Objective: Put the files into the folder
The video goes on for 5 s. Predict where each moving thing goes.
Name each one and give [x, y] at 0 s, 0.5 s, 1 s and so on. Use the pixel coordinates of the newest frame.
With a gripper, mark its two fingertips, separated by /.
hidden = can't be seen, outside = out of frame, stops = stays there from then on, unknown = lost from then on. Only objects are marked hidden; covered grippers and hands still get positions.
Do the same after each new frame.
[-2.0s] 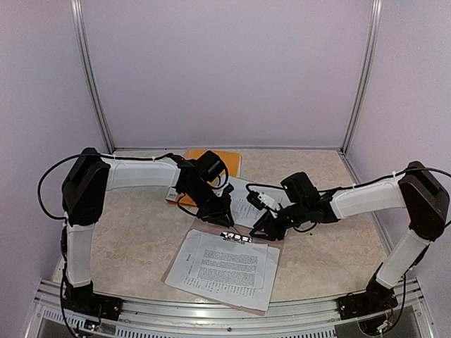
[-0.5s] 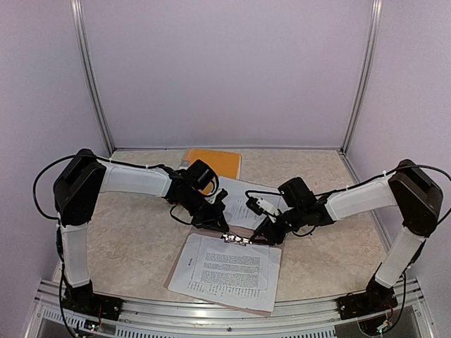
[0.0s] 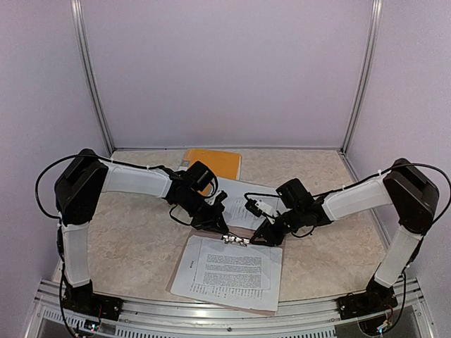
right gripper: [249, 242]/[254, 244] [249, 242]/[254, 244] [246, 242]/[251, 244] [243, 242]/[248, 245] stops

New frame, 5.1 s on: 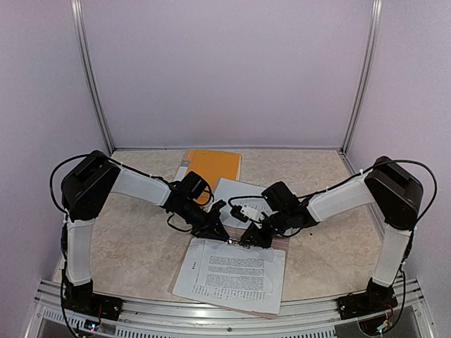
left gripper: [226, 242]/[230, 239] [228, 241]/[231, 238] [229, 241]/[232, 238] [230, 240]/[232, 237] [229, 237]/[232, 235] [229, 235]/[232, 232] [226, 231]/[229, 228] [224, 230]/[228, 227] stops

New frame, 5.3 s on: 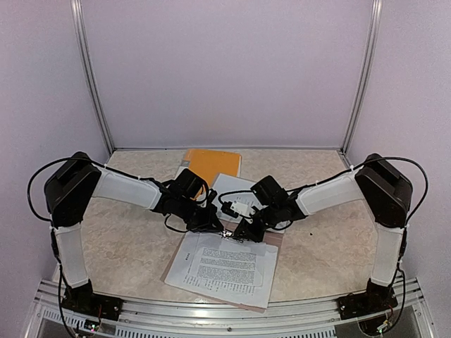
left gripper: [221, 232]/[224, 230] [220, 233]/[224, 231] [220, 234]/[223, 232] [220, 235]/[223, 232] [220, 235]/[223, 232] [220, 235]/[223, 232] [221, 235]/[223, 232] [220, 235]/[223, 233] [211, 236]/[217, 233] [194, 231]/[207, 227] [175, 225]/[197, 217]

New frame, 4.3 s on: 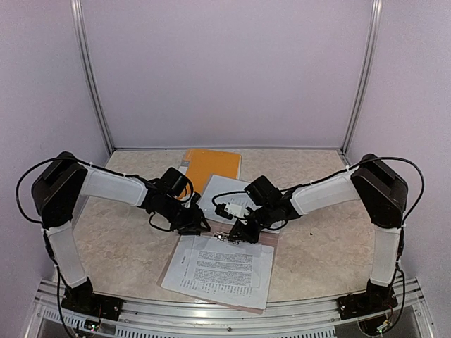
pink clip folder with papers: [225, 243] [230, 246] [231, 247] [231, 247] [232, 247] [234, 248] [239, 248] [247, 242] [265, 236] [268, 237] [269, 238]
left gripper: [201, 234]/[211, 230] [179, 226]/[200, 219] [173, 229]/[197, 219] [184, 229]/[205, 218] [193, 211]/[210, 203] [197, 211]/[211, 205] [198, 212]/[208, 208] [206, 207]/[212, 204] [224, 206]/[228, 202] [228, 212]/[231, 207] [225, 224]/[231, 210]
right gripper: [228, 238]/[233, 241] [232, 242]/[237, 245] [239, 225]/[256, 233] [270, 221]/[276, 232] [279, 216]/[285, 224] [275, 210]/[284, 218] [277, 208]/[286, 215] [283, 206]/[292, 212] [290, 199]/[300, 205] [300, 182]/[312, 189] [304, 151]/[318, 160]

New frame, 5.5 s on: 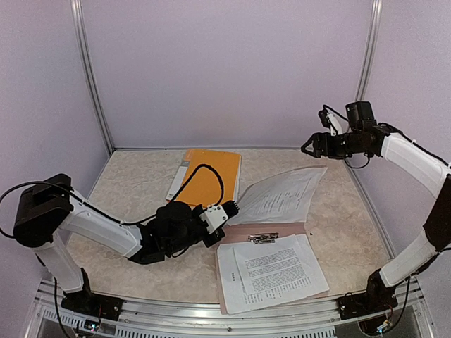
pink clip folder with papers: [269, 242] [272, 244] [276, 249] [279, 256] [279, 266] [277, 266] [275, 263] [273, 260] [267, 248] [257, 225] [255, 209]
left gripper: [225, 235]/[230, 220] [228, 239]/[229, 223] [232, 242]/[227, 223] [232, 254]/[222, 234] [227, 259]/[218, 254] [230, 229]/[227, 219] [226, 229]/[231, 220] [222, 228]/[236, 220] [216, 219]/[234, 210] [211, 196]/[227, 186] [211, 179]/[228, 169]
right gripper: [301, 149]/[316, 157] [297, 170]/[312, 175] [300, 187]/[315, 192] [299, 202]/[314, 206] [299, 213]/[313, 217] [302, 228]/[313, 232] [298, 227]/[310, 230] [295, 226]/[308, 229] [288, 217]/[301, 219] [279, 197]/[292, 199] [278, 181]/[290, 183]

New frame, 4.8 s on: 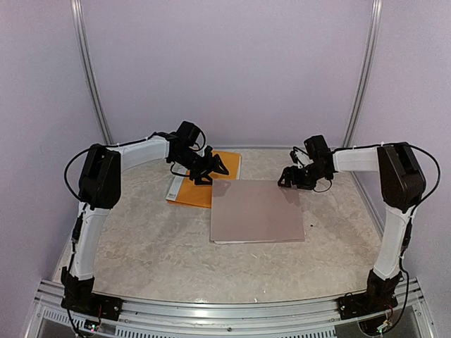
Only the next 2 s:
left gripper: [212, 183]/[228, 174] [207, 173]/[223, 163] [193, 169]/[202, 159] [165, 172]/[170, 157] [148, 178]/[152, 157]
right gripper: [278, 184]/[290, 187] [279, 174]/[291, 179] [288, 165]/[299, 177] [301, 161]/[311, 181] [308, 162]/[317, 186]

